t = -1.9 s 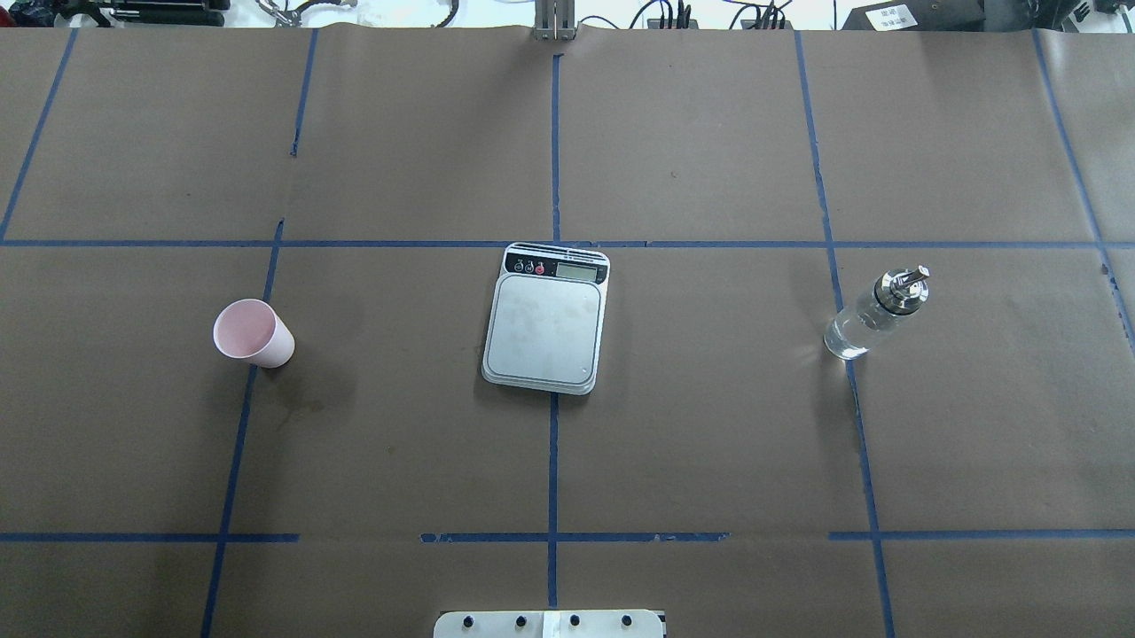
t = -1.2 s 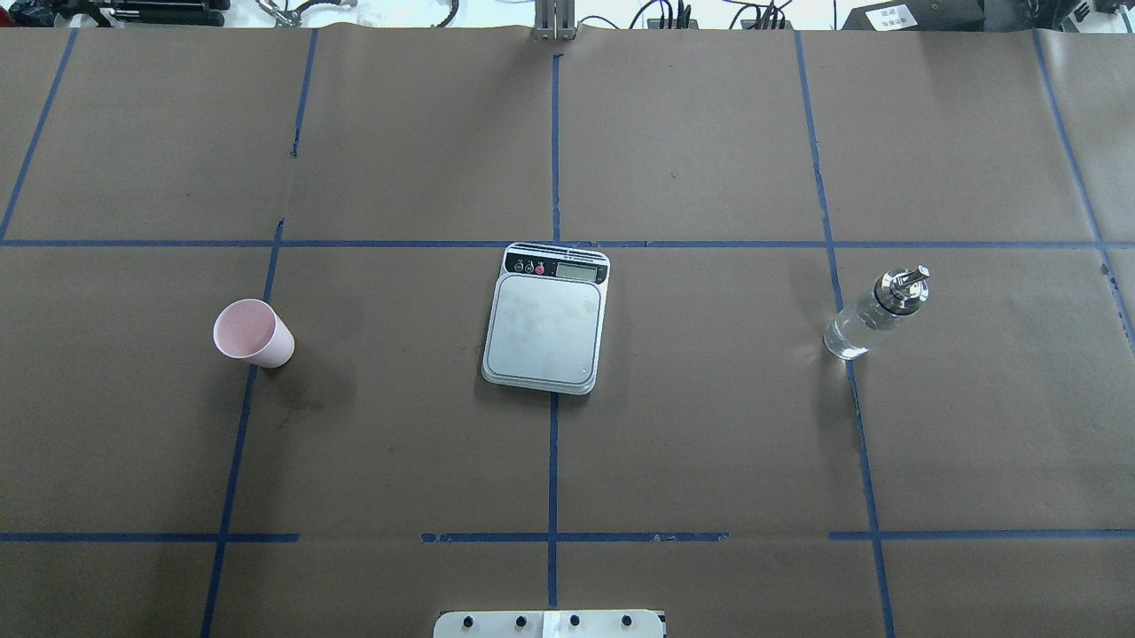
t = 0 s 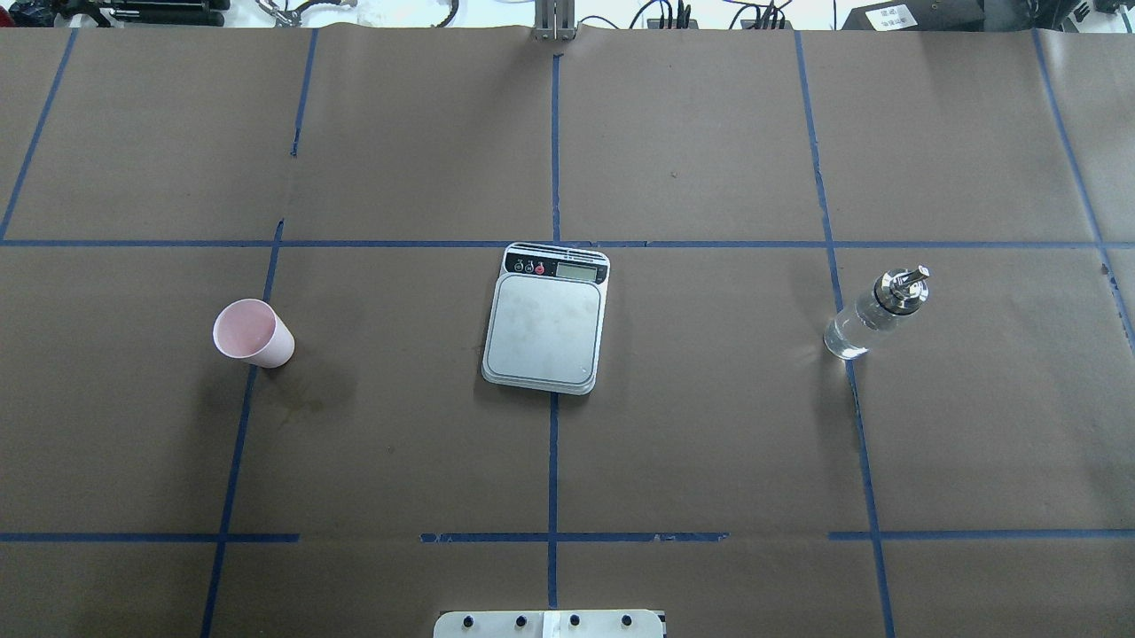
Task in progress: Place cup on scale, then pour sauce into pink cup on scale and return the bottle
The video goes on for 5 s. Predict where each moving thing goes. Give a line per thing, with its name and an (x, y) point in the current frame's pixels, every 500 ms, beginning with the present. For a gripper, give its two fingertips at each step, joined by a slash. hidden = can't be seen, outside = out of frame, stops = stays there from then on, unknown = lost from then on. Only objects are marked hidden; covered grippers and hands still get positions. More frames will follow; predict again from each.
pink cup: (254, 333) (254, 333) (254, 333) (254, 333) (261, 333) (280, 327) (361, 311) (509, 313) (542, 311) stops
left gripper: outside (127, 249)/(127, 258) (178, 276)/(178, 285) (239, 299)/(239, 308) (245, 319)/(244, 329) (261, 322)/(259, 330) (353, 301)/(351, 310) (521, 295)/(519, 304) (557, 292)/(555, 300) (564, 288)/(563, 296) (565, 284)/(564, 300)

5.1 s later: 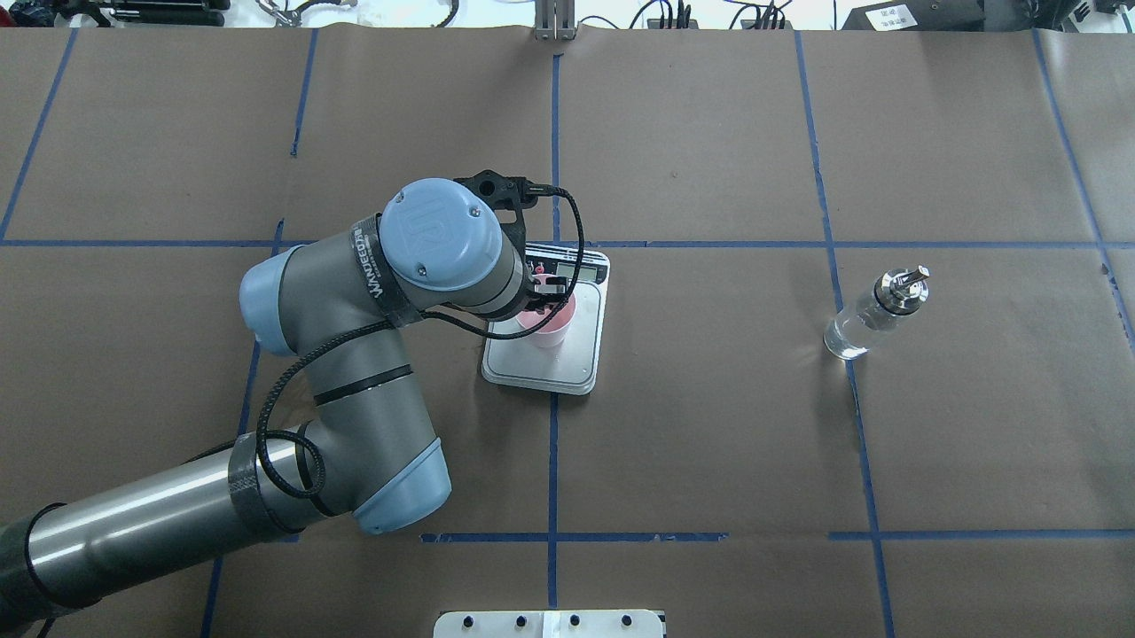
left gripper: (566, 284)/(564, 301) (524, 237)/(522, 252) outside outside outside outside outside outside outside outside outside
right gripper: outside outside outside (1089, 262)/(1091, 252) (992, 292)/(1027, 284) (913, 319)/(976, 313) (884, 335)/(962, 333) (856, 335)/(933, 333) (841, 323)/(919, 321) (841, 310)/(917, 311) (843, 302)/(914, 307)

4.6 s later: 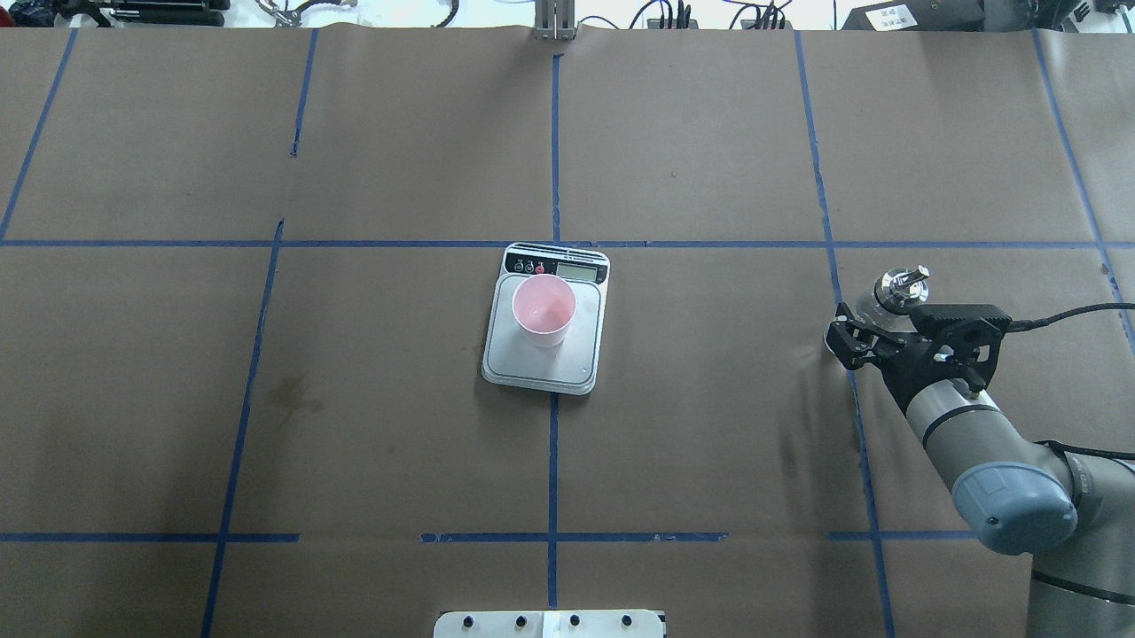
clear glass bottle with metal spout: (876, 314) (876, 314) (876, 314) (877, 310) (873, 300) (851, 276) (835, 254) (821, 242) (797, 231) (766, 216) (725, 214)
right gripper: (841, 308)/(917, 310) (843, 301)/(914, 306) (847, 294)/(911, 303) (852, 287)/(904, 301) (846, 275)/(900, 291) (820, 253)/(876, 267) (803, 232)/(862, 245) (791, 224)/(854, 229) (770, 220)/(822, 203) (741, 211)/(775, 175) (704, 210)/(725, 173)

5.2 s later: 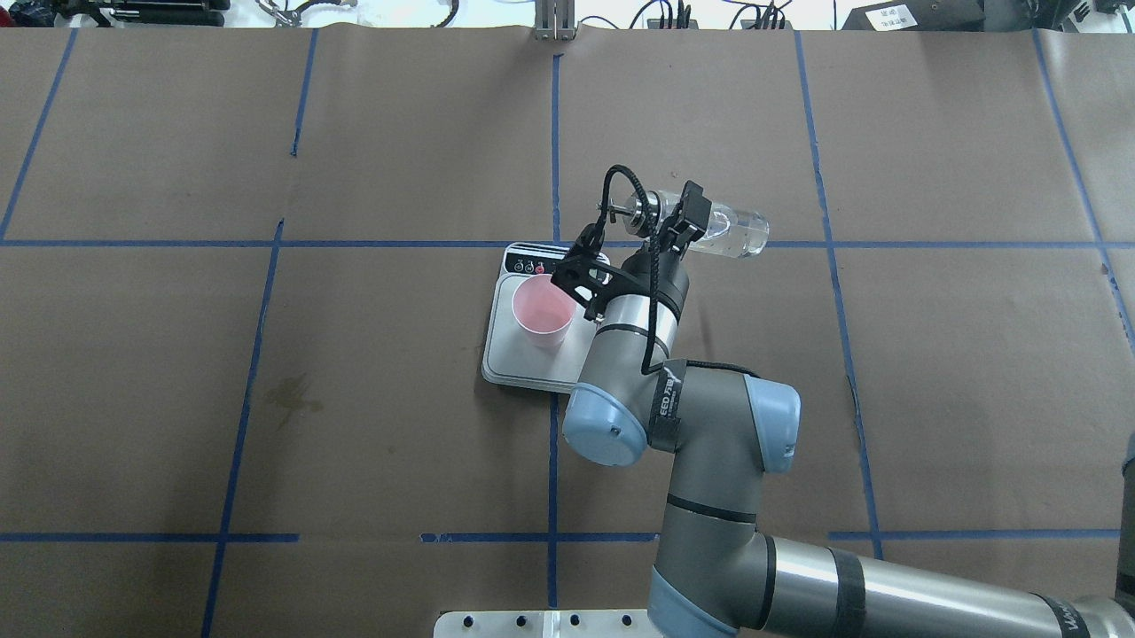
clear glass bottle with metal spout: (695, 223) (684, 220) (675, 224) (670, 231) (676, 236) stops
right gripper: (679, 218)/(693, 184) (670, 215)/(677, 183) (657, 220)/(662, 188) (649, 229)/(651, 198) (652, 237)/(655, 206) (653, 238)/(656, 208) (650, 237)/(653, 207) (649, 236)/(651, 206) (649, 236)/(651, 206) (650, 236)/(652, 206) (652, 241)/(660, 211)

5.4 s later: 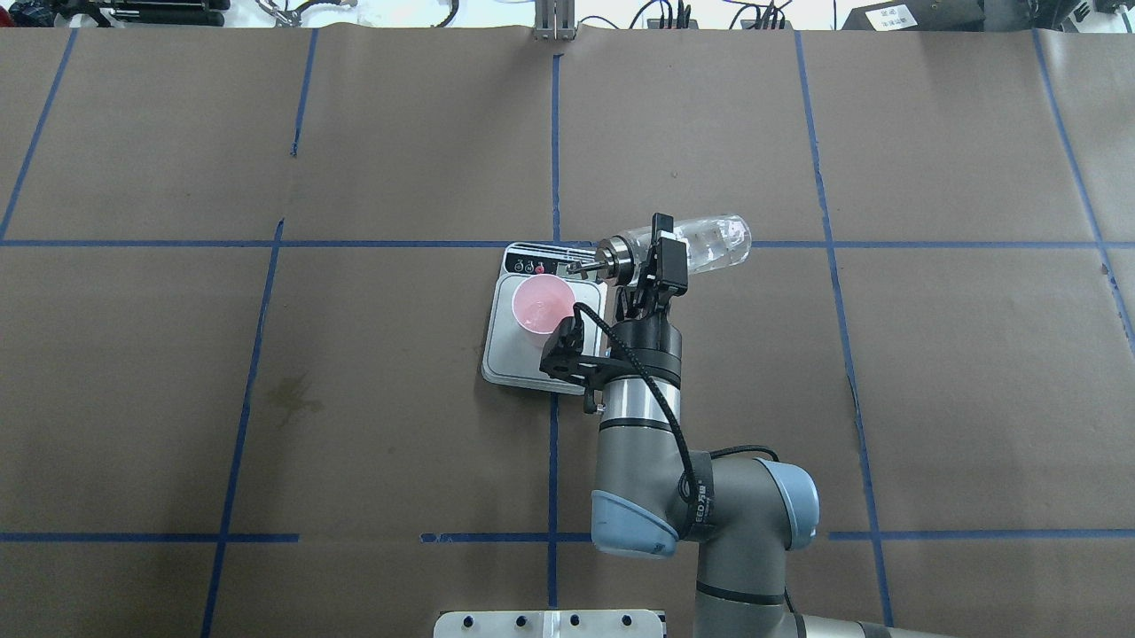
clear glass bottle with metal spout: (670, 250) (644, 258) (621, 269) (645, 264) (750, 275) (806, 286) (825, 291) (832, 292) (839, 292) stops
right gripper: (647, 246)/(663, 214) (614, 255)/(648, 221) (585, 265)/(636, 230) (614, 247)/(678, 244) (721, 252)/(781, 263) (775, 262)/(834, 276) (796, 266)/(853, 281) (805, 266)/(861, 282) (812, 266)/(867, 282) stops

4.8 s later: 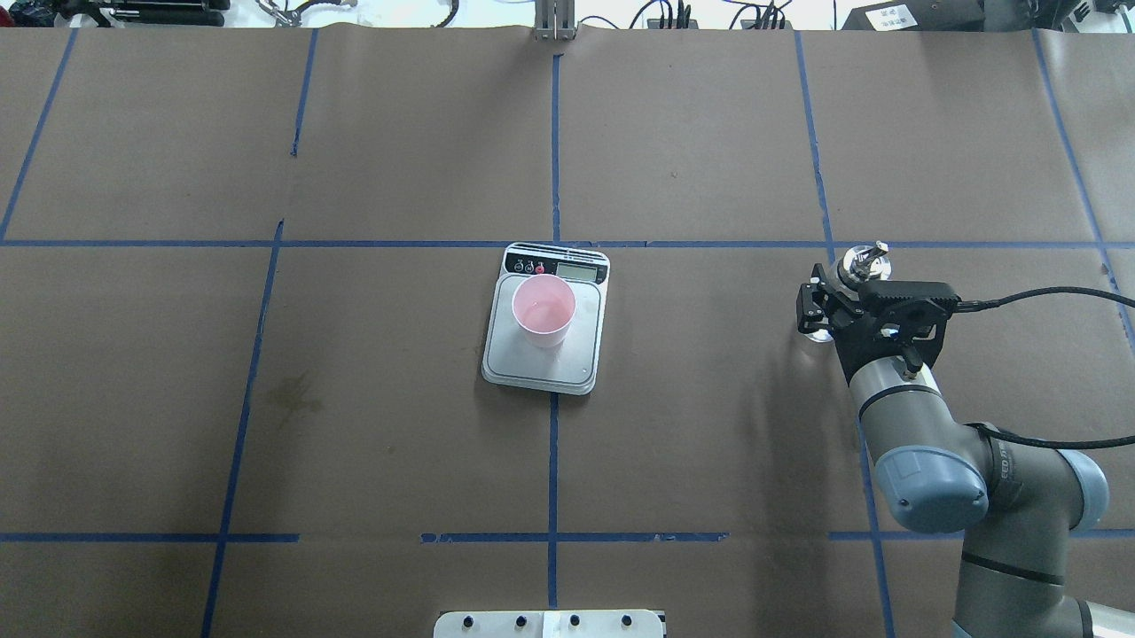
right gripper: (818, 268)/(873, 284) (818, 268)/(873, 284) (818, 268)/(873, 284) (816, 269)/(873, 283) (812, 272)/(876, 280) (808, 273)/(883, 274) (809, 272)/(887, 273) (812, 285)/(890, 285) (822, 306)/(901, 306) (840, 329)/(920, 327) (862, 340)/(944, 335)

